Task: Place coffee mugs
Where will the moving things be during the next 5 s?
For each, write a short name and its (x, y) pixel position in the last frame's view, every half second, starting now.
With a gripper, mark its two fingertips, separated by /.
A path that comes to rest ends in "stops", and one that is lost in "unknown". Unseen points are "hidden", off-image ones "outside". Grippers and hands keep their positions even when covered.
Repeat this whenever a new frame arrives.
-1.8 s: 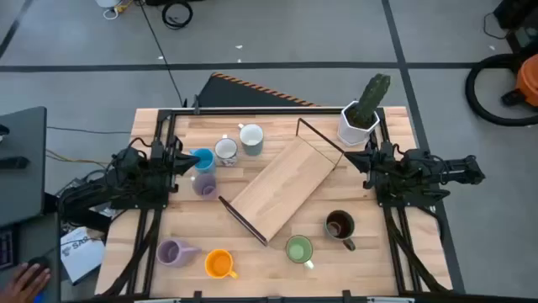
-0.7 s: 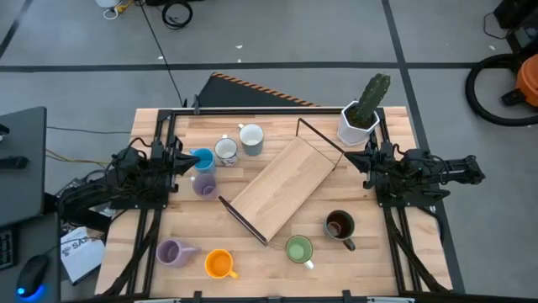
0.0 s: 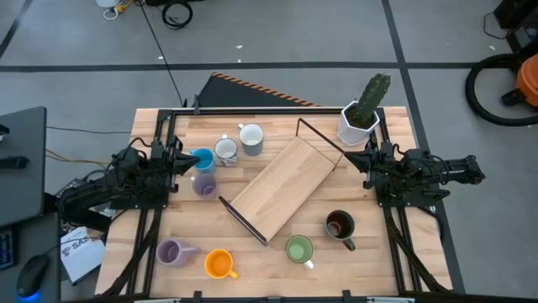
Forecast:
dark gray mug: (340, 227) (340, 227) (340, 227) (340, 227) (340, 227) (340, 227) (340, 227) (340, 227) (340, 227) (340, 227) (336, 205)
robot's left gripper: (200, 158)/(200, 159) (200, 158)/(200, 159) (199, 158)/(199, 158) (196, 155)/(196, 155) (196, 154)/(196, 154) (194, 151)/(194, 152) (200, 152)/(200, 157) (209, 153)/(209, 158) (214, 148)/(216, 158) stops
robot's right gripper: (344, 153)/(344, 153) (344, 153)/(344, 153) (344, 153)/(344, 153) (351, 145)/(351, 145) (345, 152)/(345, 152) (328, 169)/(328, 169) (322, 183)/(322, 179) (330, 206)/(328, 199) (335, 221)/(330, 210) (333, 217)/(330, 212) (330, 205)/(329, 203)

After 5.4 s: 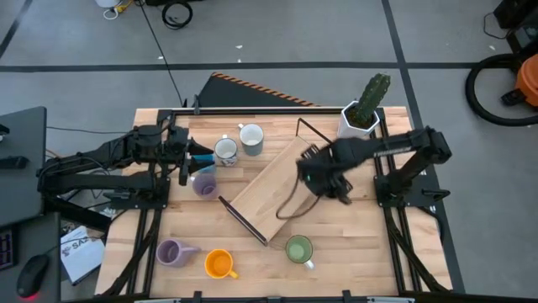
dark gray mug: (334, 187) (331, 166) (326, 163) stops
robot's left gripper: (215, 152)/(215, 162) (214, 153)/(215, 163) (214, 150)/(215, 160) (214, 150)/(215, 160) (214, 150)/(215, 160) (213, 151)/(215, 160) (223, 151)/(225, 160) (224, 150)/(226, 159) (221, 146)/(223, 157) (217, 151)/(219, 161) (217, 151)/(219, 160)
robot's right gripper: (320, 177)/(319, 176) (311, 159)/(309, 158) (312, 157)/(311, 156) (314, 158)/(313, 156) (314, 154)/(312, 152) (314, 154)/(311, 150) (317, 151)/(313, 144) (290, 146)/(288, 139) (274, 149)/(272, 142) (266, 143)/(264, 137) (256, 148)/(253, 142)

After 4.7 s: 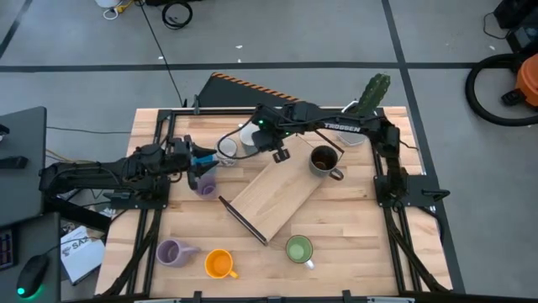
gray-green mug with white interior: (251, 140) (251, 140) (251, 140) (254, 141) (265, 140) (279, 144) (288, 148) (293, 146) (297, 143) (300, 141) (301, 141)
robot's right gripper: (263, 145)/(260, 139) (253, 147)/(251, 142) (257, 150)/(255, 145) (262, 147)/(262, 146) (272, 146)/(271, 145) (287, 151)/(287, 150) (296, 156)/(295, 155) (301, 154)/(300, 153) (305, 152)/(304, 149) (305, 150)/(303, 145) (279, 139)/(278, 134)

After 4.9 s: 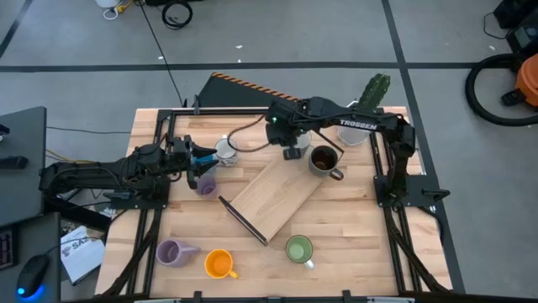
green mug with white handle: (299, 250) (299, 250) (299, 250) (299, 250) (299, 250) (299, 250) (299, 250) (301, 247) (305, 240) (314, 218) (304, 196)
robot's left gripper: (217, 151)/(219, 160) (217, 151)/(219, 160) (217, 151)/(219, 160) (218, 152)/(219, 161) (217, 149)/(218, 159) (210, 135)/(214, 146) stops
robot's right gripper: (278, 140)/(278, 135) (281, 138)/(281, 133) (280, 137)/(280, 133) (282, 179)/(280, 174) (289, 224)/(284, 212) (293, 239)/(287, 227) (294, 245)/(289, 233) (297, 242)/(293, 232) (296, 231)/(295, 231) (305, 207)/(305, 207) (296, 186)/(295, 186)

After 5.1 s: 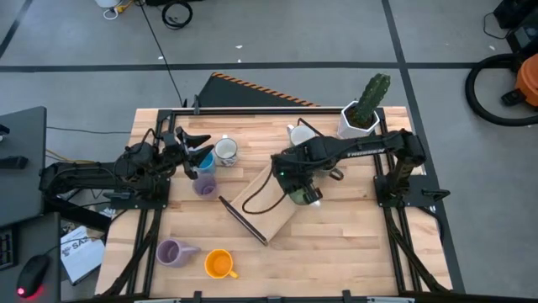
green mug with white handle: (303, 192) (303, 186) (305, 181) stops
robot's right gripper: (295, 183)/(294, 183) (294, 179)/(294, 179) (297, 174)/(297, 174) (300, 172)/(299, 170) (300, 173)/(298, 169) (299, 165)/(296, 158) (287, 161)/(286, 154) (271, 173)/(269, 165) (258, 171)/(256, 164) (267, 147)/(266, 140) (282, 110)/(282, 101)

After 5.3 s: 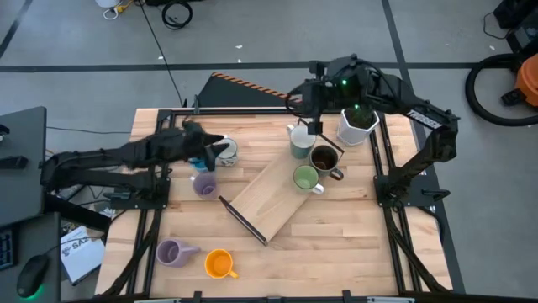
robot's left gripper: (225, 137)/(230, 144) (227, 143)/(231, 153) (230, 149)/(231, 159) (226, 156)/(227, 165) (236, 160)/(236, 161) (252, 157)/(253, 158) (270, 160)/(270, 161) (285, 163)/(285, 164) (287, 166)/(288, 167) stops
robot's right gripper: (287, 105)/(287, 96) (288, 110)/(288, 101) (289, 113)/(289, 104) (288, 114)/(288, 105) (290, 112)/(290, 104) (290, 111)/(290, 102) (294, 112)/(294, 103) stops

